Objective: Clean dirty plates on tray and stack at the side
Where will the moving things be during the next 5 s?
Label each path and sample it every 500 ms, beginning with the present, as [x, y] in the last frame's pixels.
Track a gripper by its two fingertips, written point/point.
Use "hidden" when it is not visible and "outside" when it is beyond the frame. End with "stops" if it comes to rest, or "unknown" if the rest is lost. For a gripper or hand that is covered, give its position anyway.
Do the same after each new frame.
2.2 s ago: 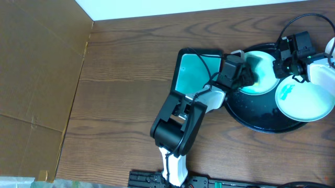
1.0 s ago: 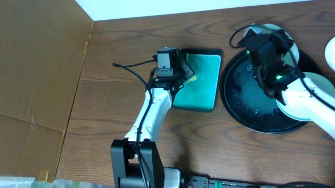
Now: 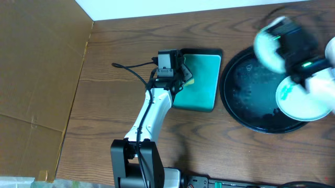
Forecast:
pale green plate: [275, 46] hidden [334, 55] stops
pale plate with green stain: [305, 97] [305, 97] [305, 97] [305, 97] [305, 97] [305, 97] [305, 95] [297, 89] [278, 83] [267, 83] [267, 91]
green and yellow sponge: [187, 71] [187, 71] [187, 71] [187, 71] [187, 71] [187, 71] [187, 71] [187, 71] [188, 72] [192, 74] [198, 79]
left gripper: [183, 71]/[189, 73] [183, 71]/[189, 73] [183, 71]/[189, 73] [183, 71]/[189, 73] [183, 71]/[189, 73] [183, 71]/[189, 73] [183, 71]/[189, 73] [184, 71]/[190, 73] [185, 72]/[191, 73] [188, 73]/[195, 75] [195, 77]/[202, 78]
right gripper: [278, 50]/[284, 50] outside outside outside [321, 94]/[333, 97] [320, 99]/[329, 102] [321, 102]/[327, 105] [317, 97]/[321, 100] [299, 90]/[304, 92] [289, 87]/[293, 88] [291, 90]/[295, 91]

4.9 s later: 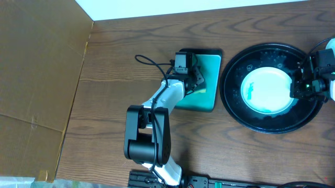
green and yellow sponge: [198, 79] [198, 80] [199, 80] [199, 76] [198, 66] [217, 67] [257, 79] [253, 81] [256, 76] [253, 78] [257, 71]
left gripper: [195, 77]/[202, 78] [195, 77]/[202, 78] [197, 78]/[204, 79] [197, 75]/[204, 76] [195, 65]/[203, 66] [214, 67]/[221, 68] [253, 78]/[260, 82] [250, 80]/[256, 83] [254, 75]/[260, 79] [251, 77]/[258, 80] [254, 72]/[261, 75]

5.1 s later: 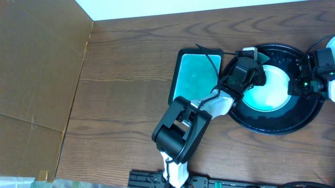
pale plate with green stain: [265, 88] [265, 89] [266, 91] [266, 91] [266, 90] [266, 89] [265, 88] [265, 88] [265, 88] [269, 80] [276, 66]
green and yellow sponge: [259, 69] [251, 69] [251, 70] [258, 72] [256, 80] [262, 73] [251, 70] [208, 75] [190, 84] stops
left gripper: [255, 70]/[262, 74] [247, 70]/[254, 73] [247, 71]/[253, 74] [253, 73]/[259, 76] [253, 80]/[259, 83] [257, 74]/[263, 77] [246, 70]/[252, 73] [203, 73]/[210, 74] [186, 81]/[194, 81] [180, 74]/[194, 72] [177, 69]/[193, 67]
right gripper: [288, 88]/[293, 89] [289, 88]/[293, 89] [289, 89]/[293, 90] [289, 89]/[293, 90] [288, 89]/[293, 90] [288, 88]/[293, 89] [288, 88]/[293, 89] [288, 88]/[293, 89] [288, 88]/[293, 89] [283, 76]/[288, 77] [272, 68]/[277, 67]

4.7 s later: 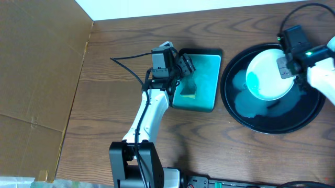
pale plate with green stain: [271, 75] [279, 61] [274, 62] [268, 66] [268, 75] [270, 78] [270, 79] [269, 80] [265, 80] [262, 81] [261, 80]
green and yellow sponge: [189, 85] [189, 85] [189, 85] [189, 85] [189, 85] [189, 85] [193, 84] [200, 80] [225, 73] [244, 71] [252, 70]
left gripper: [177, 69]/[193, 67] [177, 69]/[193, 67] [177, 69]/[193, 67] [177, 69]/[193, 67] [178, 70]/[196, 66] [181, 77]/[197, 74] [188, 82]/[198, 81] [197, 80]/[204, 80] [221, 73]/[228, 75] [240, 72]/[246, 75] [248, 73]/[254, 75]
right gripper: [280, 69]/[285, 70] [267, 67]/[272, 65] [263, 68]/[268, 66] [266, 67]/[272, 66] [284, 72]/[289, 73] [290, 77]/[294, 78] [290, 78]/[294, 79] [289, 79]/[293, 80] [283, 83]/[287, 84] [279, 85]/[283, 86] [279, 85]/[283, 86]

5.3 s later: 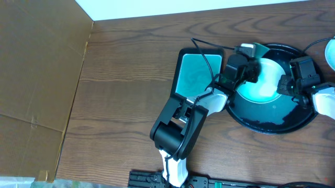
pale plate with green stain: [261, 80] [261, 81] [260, 81] [260, 81] [259, 81] [258, 84] [258, 84] [261, 78] [273, 63] [281, 57] [285, 59]
green and yellow sponge: [256, 61] [255, 66] [250, 76] [247, 73] [251, 62] [246, 75] [220, 65] [202, 71] [198, 78] stops
left gripper: [252, 65]/[258, 68] [251, 70]/[257, 73] [245, 77]/[252, 80] [244, 74]/[251, 76] [247, 65]/[253, 68] [242, 76]/[249, 78] [216, 68]/[223, 70] [199, 71]/[206, 72] [187, 71]/[199, 70] [180, 68]/[195, 67] [177, 69]/[192, 67]
right gripper: [278, 85]/[283, 86] [278, 85]/[283, 86] [278, 85]/[282, 87] [278, 85]/[282, 87] [278, 85]/[282, 87] [277, 86]/[281, 87] [277, 86]/[281, 88] [278, 82]/[283, 83] [270, 70]/[276, 69] [269, 64]/[275, 61] [277, 64]/[283, 62]

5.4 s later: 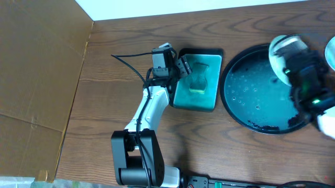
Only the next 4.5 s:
pale plate with green stain: [288, 60] [306, 58] [324, 56] [334, 54] stops
right gripper: [284, 64]/[289, 62] outside outside outside [331, 109]/[334, 111] [331, 121]/[334, 123] [323, 113]/[334, 116] [325, 109]/[334, 112] stops

